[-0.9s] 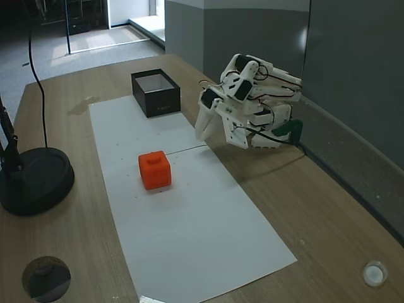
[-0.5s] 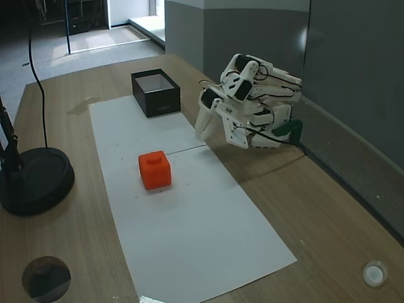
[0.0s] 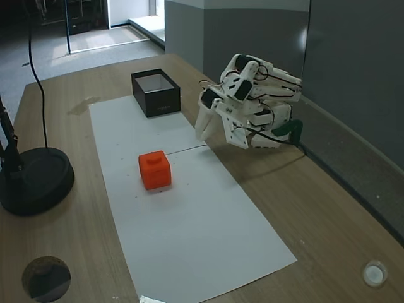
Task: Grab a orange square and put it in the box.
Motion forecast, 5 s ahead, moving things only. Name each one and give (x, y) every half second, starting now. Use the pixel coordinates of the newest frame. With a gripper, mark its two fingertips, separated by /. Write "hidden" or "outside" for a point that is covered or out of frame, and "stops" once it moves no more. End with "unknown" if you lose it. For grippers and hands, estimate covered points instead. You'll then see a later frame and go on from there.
orange cube: (155, 170) (155, 170) (155, 170) (155, 170) (155, 170) (154, 170) (153, 171) (152, 170) (135, 103) (141, 65) (154, 65)
white robot gripper: (198, 138)/(203, 140) (156, 81)/(169, 107) (161, 119)/(194, 140) (128, 149)/(170, 152) (136, 162)/(174, 158) (137, 165)/(171, 160) (139, 167)/(168, 161) (141, 169)/(163, 162) (125, 97)/(144, 99) (132, 60)/(148, 64) (144, 61)/(160, 65)

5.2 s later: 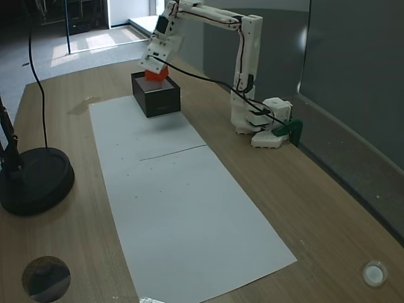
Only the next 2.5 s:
orange cube: (157, 69) (158, 80) (159, 88) (160, 96) stops
white robot gripper: (146, 66)/(162, 69) (141, 69)/(164, 74) (148, 66)/(164, 70) (157, 61)/(162, 65) (201, 42)/(203, 47) (204, 41)/(204, 46)

